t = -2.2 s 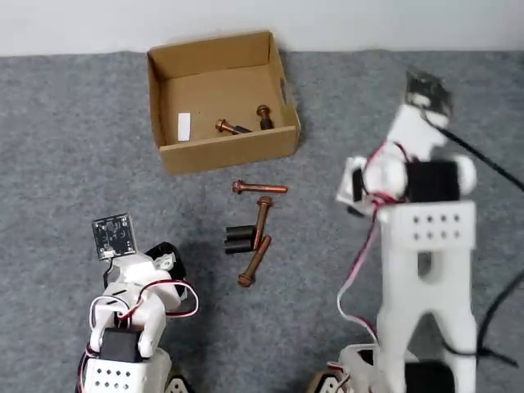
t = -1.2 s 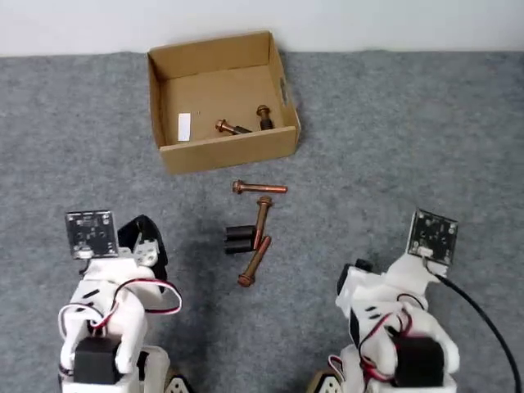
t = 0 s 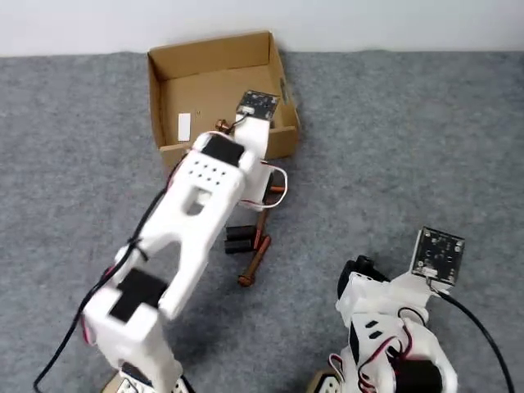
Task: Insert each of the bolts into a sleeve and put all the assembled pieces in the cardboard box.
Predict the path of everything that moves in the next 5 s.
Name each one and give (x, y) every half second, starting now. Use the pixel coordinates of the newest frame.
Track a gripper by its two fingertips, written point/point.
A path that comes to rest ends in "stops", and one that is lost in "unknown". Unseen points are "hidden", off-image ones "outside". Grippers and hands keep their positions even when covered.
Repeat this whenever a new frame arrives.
copper bolt: (261, 221) (261, 221) (264, 217) (268, 196) (253, 193) (220, 235) (210, 258) (210, 258) (206, 259) (205, 264) (215, 268)
black sleeve: (363, 267) (363, 267) (360, 267) (346, 268) (323, 271) (299, 278) (262, 293) (233, 304) (234, 303) stops
left gripper: (253, 195)/(273, 201) (255, 208)/(271, 212) (260, 206)/(271, 208) (263, 182)/(275, 184) (248, 179)/(260, 183) (213, 224)/(228, 229) (197, 244)/(215, 249) (195, 242)/(214, 247) (190, 243)/(209, 247) (187, 249)/(207, 253) (199, 256)/(218, 259)
right gripper: (351, 263)/(372, 271) (351, 263)/(372, 271) (348, 263)/(369, 271) (334, 266)/(355, 270) (311, 272)/(332, 271) (288, 281)/(308, 276) (253, 300)/(271, 287) (226, 312)/(242, 296) (226, 310)/(243, 294) (227, 308)/(244, 291) (223, 304)/(241, 287)

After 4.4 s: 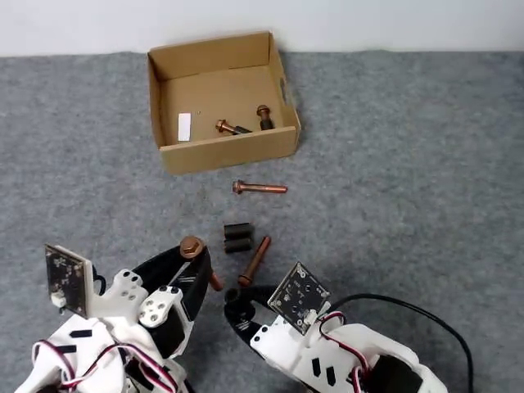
copper bolt: (203, 263) (213, 267) (224, 282) (224, 287) (240, 282) (278, 252) (295, 186) (257, 102) hidden hidden hidden
black sleeve: (235, 301) (234, 299) (233, 298) (231, 295) (242, 287) (278, 256) (295, 191) (257, 105) hidden hidden hidden
left gripper: (185, 247)/(205, 251) (197, 254)/(216, 258) (207, 265)/(226, 269) (206, 273)/(226, 278) (205, 262)/(245, 281) (138, 236)/(145, 237) (143, 238)/(150, 239) (151, 251)/(159, 251) (153, 255)/(160, 256) (149, 254)/(156, 255) (148, 254)/(156, 255)
right gripper: (228, 309)/(244, 292) (224, 305)/(242, 288) (224, 305)/(242, 287) (223, 302)/(238, 282) (235, 295)/(248, 269) (269, 261)/(288, 246) (281, 192)/(305, 188) (243, 106)/(266, 102) (230, 90)/(250, 86) (233, 121)/(250, 118) (233, 134)/(256, 130)

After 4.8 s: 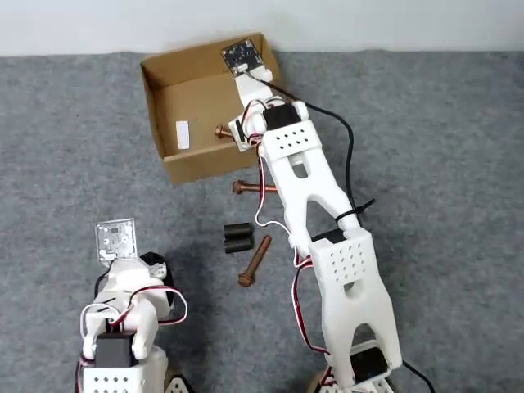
black sleeve: (237, 231) (237, 231) (237, 231) (237, 231) hidden hidden hidden hidden hidden hidden (367, 264)
black sleeve: (238, 246) (238, 246) (238, 246) (238, 246) (238, 246) (238, 246) (244, 255) stops
left gripper: (148, 254)/(156, 255) (148, 254)/(156, 255) (148, 254)/(156, 255) (137, 251)/(144, 252) (137, 251)/(144, 252) (137, 251)/(144, 252) (137, 250)/(144, 251) (137, 250)/(144, 251) (137, 250)/(144, 251) (137, 252)/(145, 253) (127, 240)/(135, 241)
right gripper: (232, 134)/(255, 130) (234, 134)/(258, 131) (232, 153)/(250, 143) (237, 229)/(235, 205) (237, 243)/(233, 218) (237, 246)/(232, 223) (237, 237)/(232, 221) (241, 225)/(235, 210) (259, 207)/(256, 195) (316, 237)/(325, 240) (347, 259)/(366, 267)

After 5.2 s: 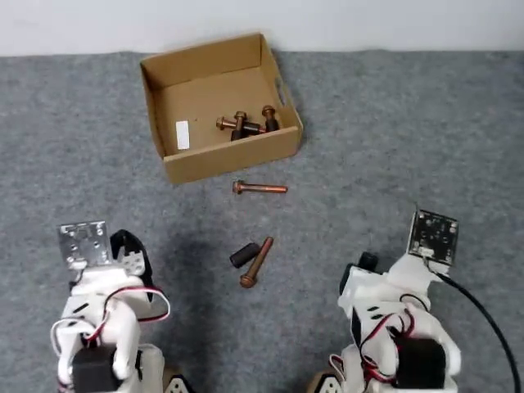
copper bolt: (260, 188) (260, 188) (260, 188) (260, 188) (258, 188) (255, 187) (245, 190) (235, 193) (249, 196) (236, 206) (213, 213)
black sleeve: (367, 264) (369, 260) (374, 260) (377, 260) (377, 260) (377, 260) (377, 260) (377, 260) (377, 260) (356, 262) (331, 266)
left gripper: (120, 232)/(128, 233) (160, 215)/(169, 217) (202, 181)/(219, 173) (229, 183)/(243, 169) (238, 187)/(249, 174) (238, 188)/(245, 176) (232, 190)/(240, 182) (228, 187)/(239, 183) (243, 188)/(254, 186) (229, 196)/(243, 195) (206, 201)/(222, 201)
right gripper: (353, 265)/(375, 273) (355, 260)/(378, 269) (360, 258)/(383, 268) (362, 258)/(385, 268) (362, 258)/(385, 268) (362, 258)/(385, 268) (362, 259)/(385, 269) (362, 259)/(385, 269) (362, 259)/(385, 269) (343, 263)/(366, 269) (318, 269)/(341, 269)

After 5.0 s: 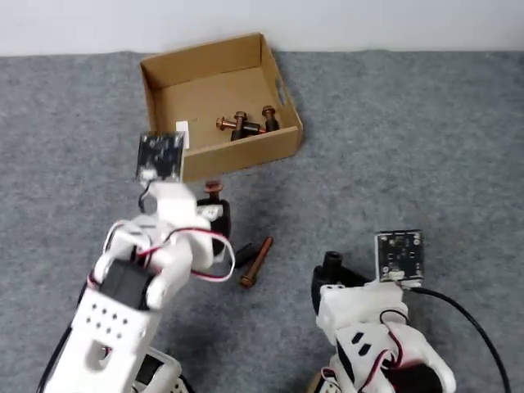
copper bolt: (213, 213) (217, 215) (233, 228) (245, 241) (237, 240) (232, 248) (240, 254) (244, 273) (258, 283) (269, 274) (303, 243)
black sleeve: (331, 266) (292, 277) (264, 283) (259, 281) (258, 280) (256, 278) (256, 278) (256, 279) (257, 282) (267, 274) (302, 242)
left gripper: (206, 201)/(222, 201) (206, 203)/(224, 205) (218, 219)/(238, 222) (229, 233)/(250, 236) (219, 230)/(242, 233) (216, 238)/(237, 241) (224, 246)/(245, 250) (228, 262)/(251, 266) (238, 264)/(267, 282) (197, 236)/(218, 247) (149, 237)/(157, 238)
right gripper: (318, 269)/(341, 269) (281, 283)/(302, 275) (255, 292)/(274, 278) (250, 291)/(269, 272) (250, 291)/(269, 273) (247, 287)/(266, 269) (247, 287)/(266, 269) (248, 289)/(267, 270) (249, 289)/(268, 267) (258, 279)/(277, 259) (290, 242)/(312, 232)

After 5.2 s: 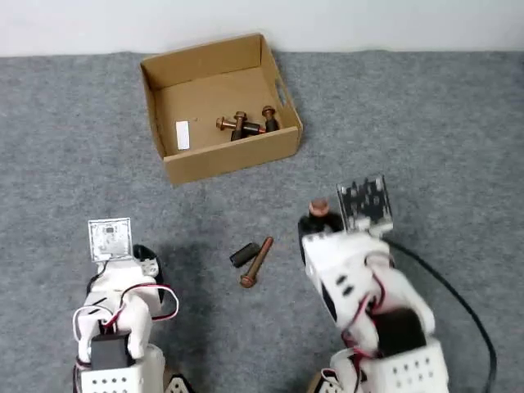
copper bolt: (319, 226) (289, 129) (260, 97) hidden hidden hidden hidden (268, 111) stops
copper bolt: (257, 263) (257, 263) (257, 263) (257, 263) (257, 263) (257, 263) (257, 263) (259, 263) (269, 262) (278, 262) (284, 262)
black sleeve: (319, 224) (289, 127) (260, 95) hidden hidden hidden hidden (267, 112) stops
right gripper: (305, 222)/(330, 219) (275, 128)/(299, 123) (250, 97)/(270, 92) (249, 104)/(272, 98) (253, 121)/(276, 115) (250, 167)/(262, 155) (245, 219)/(244, 201) (241, 260)/(229, 238) (240, 258)/(230, 240) stops

